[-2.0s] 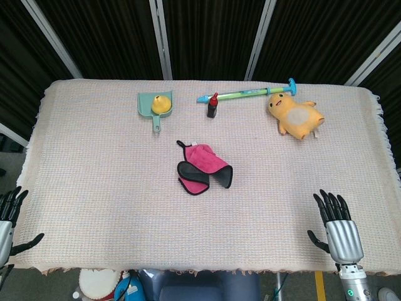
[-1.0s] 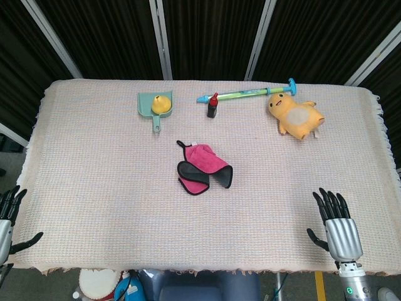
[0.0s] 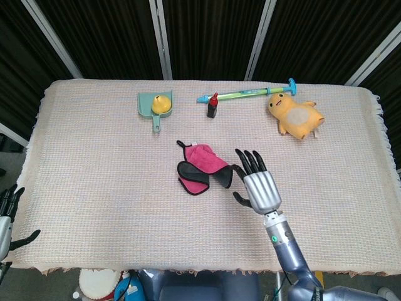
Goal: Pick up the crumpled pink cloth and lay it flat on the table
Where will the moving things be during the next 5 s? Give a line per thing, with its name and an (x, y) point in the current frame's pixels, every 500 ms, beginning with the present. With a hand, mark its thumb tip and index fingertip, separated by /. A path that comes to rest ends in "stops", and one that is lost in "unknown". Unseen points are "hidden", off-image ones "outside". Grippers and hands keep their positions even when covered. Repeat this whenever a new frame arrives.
pink cloth with dark backing: (203, 167) (203, 167) (203, 167) (203, 168) (203, 168) (200, 162) (197, 136) (196, 134) (193, 134) stops
left robot hand: (39, 230)/(24, 187) (39, 229)/(23, 187) (39, 228)/(24, 187) (38, 228)/(23, 186) (39, 229)/(25, 187) (43, 229)/(29, 187) (59, 221)/(46, 179) (91, 194)/(79, 152) (129, 179)/(118, 136) (157, 176)/(148, 133) (172, 178)/(163, 134)
right robot hand: (234, 193)/(232, 166) (204, 181)/(199, 157) (190, 177)/(187, 157) (186, 174)/(186, 158) (185, 171)/(186, 163) (200, 139)/(199, 134) (204, 110)/(202, 104) (201, 104)/(199, 98) (200, 104)/(199, 99) stops

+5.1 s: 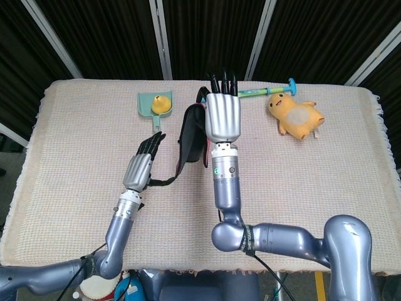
pink cloth with dark backing: (194, 137) (190, 139) (190, 139) (188, 142) (189, 142) (191, 141) (194, 138) (197, 136) (209, 132) (213, 130) (217, 128)
left robot hand: (174, 178)/(165, 134) (184, 184)/(175, 140) (177, 174)/(169, 134) (168, 170)/(166, 151) (164, 167)/(163, 159) (162, 163)/(162, 159) (162, 158)/(162, 155) (160, 147)/(160, 142) (162, 131)/(161, 126) (163, 122)/(162, 117) (171, 124)/(171, 120)
right robot hand: (199, 107)/(198, 102) (195, 110)/(194, 105) (196, 112)/(194, 107) (196, 114)/(195, 109) (200, 114)/(198, 109) (205, 114)/(203, 109) (212, 113)/(210, 108) (220, 114)/(219, 109) (238, 112)/(238, 107) (249, 110)/(250, 105) (256, 110)/(258, 105)

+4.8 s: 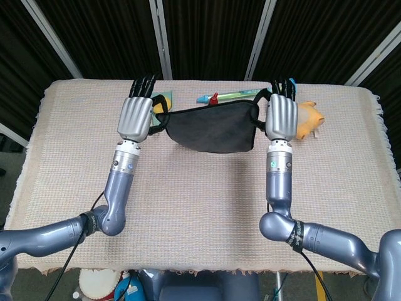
pink cloth with dark backing: (214, 126) (222, 131) (221, 150) (211, 164) (208, 173) (208, 179) (208, 185) (207, 190) (207, 194) (207, 199) (207, 199)
left robot hand: (167, 119)/(166, 114) (178, 133)/(178, 129) (179, 157)/(181, 153) (178, 174)/(178, 170) (175, 191)/(175, 187) (172, 204)/(172, 200) (171, 214)/(170, 211) (170, 226)/(171, 217) (165, 237)/(174, 211) (157, 238)/(167, 200) (132, 234)/(140, 192)
right robot hand: (253, 108)/(255, 103) (261, 112)/(263, 107) (258, 137)/(259, 132) (253, 161)/(253, 155) (252, 179)/(253, 174) (252, 194)/(252, 189) (248, 207)/(249, 202) (244, 218)/(246, 206) (244, 226)/(239, 196) (251, 226)/(246, 194) (268, 223)/(268, 189)

